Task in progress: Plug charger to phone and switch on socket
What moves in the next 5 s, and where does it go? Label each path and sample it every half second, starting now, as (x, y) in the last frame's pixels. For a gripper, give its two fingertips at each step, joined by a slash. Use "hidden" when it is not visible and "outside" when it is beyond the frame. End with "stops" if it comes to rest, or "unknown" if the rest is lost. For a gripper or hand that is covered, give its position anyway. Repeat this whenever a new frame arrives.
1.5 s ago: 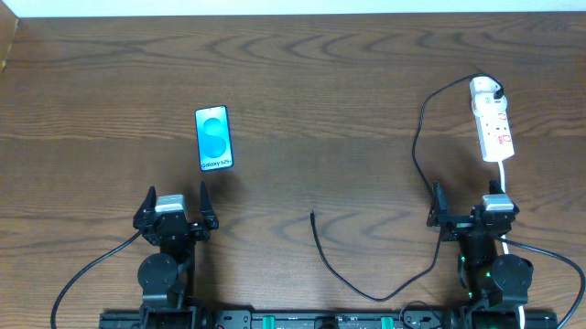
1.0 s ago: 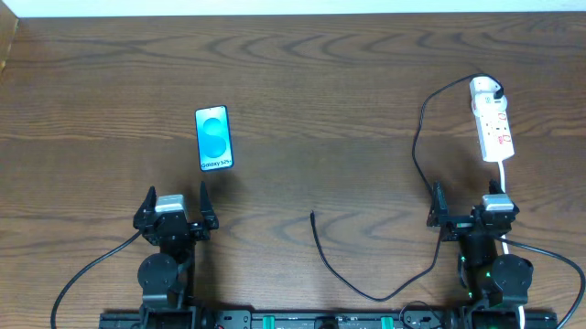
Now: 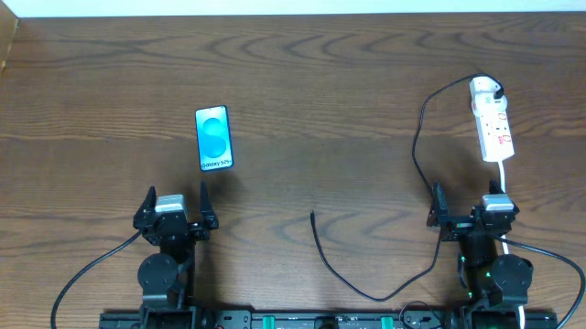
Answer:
robot's left gripper: (156, 188)/(202, 184) (156, 188)/(202, 184) (156, 188)/(202, 184) (156, 188)/(202, 184) (156, 188)/(202, 184) (156, 188)/(202, 184) (156, 188)/(202, 184) (156, 188)/(202, 184) (158, 188)/(203, 185) (151, 166)/(199, 163) (151, 135)/(199, 133)

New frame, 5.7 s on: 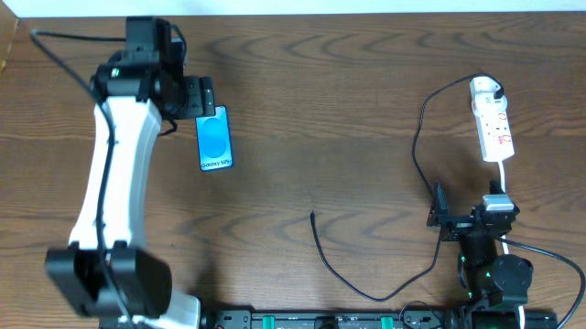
robot's left gripper: (163, 106)/(207, 102) (181, 127)/(220, 124) (189, 126)/(215, 124) (183, 125)/(225, 122) (188, 128)/(229, 123) (191, 135)/(231, 131) stops

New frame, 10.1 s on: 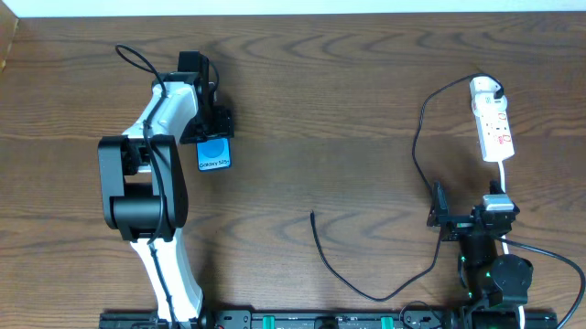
blue-screen smartphone: (212, 138) (211, 141) (209, 136) (223, 130) (249, 125) (262, 119) (276, 111) (281, 107) (284, 105) stops
robot's left gripper: (198, 139)/(226, 136) (198, 142)/(226, 138) (194, 136)/(223, 132) (206, 131)/(234, 126) (243, 127)/(265, 116) (252, 123)/(271, 108) (270, 116)/(282, 97) (278, 115)/(285, 89) (281, 117)/(284, 85) stops

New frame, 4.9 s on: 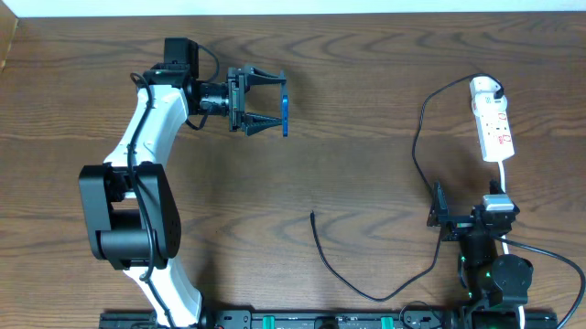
blue-screen smartphone: (285, 104) (285, 105) (285, 105) (285, 105) (285, 105) (285, 105) (283, 106) (281, 108) (271, 112) (261, 115) (259, 116)
robot's left gripper: (283, 116)/(284, 82) (283, 117)/(284, 82) (283, 117)/(284, 81) (283, 117)/(284, 81) (283, 117)/(284, 81) (283, 117)/(284, 81) (283, 117)/(284, 82) (279, 119)/(283, 87) (263, 120)/(276, 97) (251, 122)/(268, 102) (251, 122)/(268, 102)
robot's right gripper: (436, 182)/(488, 179) (436, 182)/(488, 179) (436, 182)/(488, 179) (436, 182)/(488, 179) (436, 182)/(488, 179) (436, 182)/(488, 179) (436, 182)/(488, 179) (436, 182)/(488, 179) (436, 182)/(488, 179) (437, 181)/(490, 178) (446, 173)/(504, 165)

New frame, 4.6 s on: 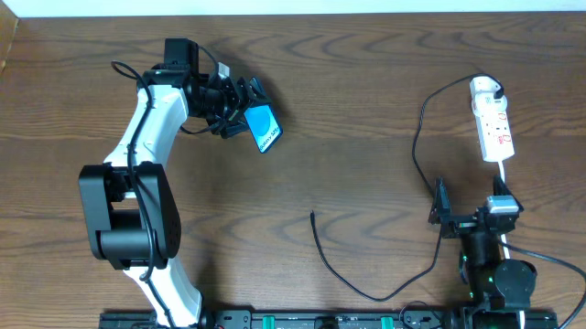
blue-screen smartphone: (259, 116) (259, 116) (259, 116) (259, 116) (259, 116) (261, 118) (276, 122) (295, 126) (306, 128) stops
robot's left gripper: (251, 122)/(268, 102) (251, 122)/(268, 102) (251, 122)/(268, 102) (251, 122)/(268, 102) (251, 122)/(268, 102) (250, 127)/(267, 103) (269, 134)/(281, 105) (296, 141)/(307, 111) (307, 142)/(316, 112) stops
robot's right gripper: (438, 179)/(491, 175) (448, 172)/(504, 165) (471, 140)/(531, 140) (407, 101)/(446, 99) (373, 105)/(395, 113) (318, 123)/(344, 124) (302, 126)/(334, 128) (305, 124)/(335, 127) (309, 124)/(333, 127) (309, 126)/(329, 127) (316, 126)/(323, 127)

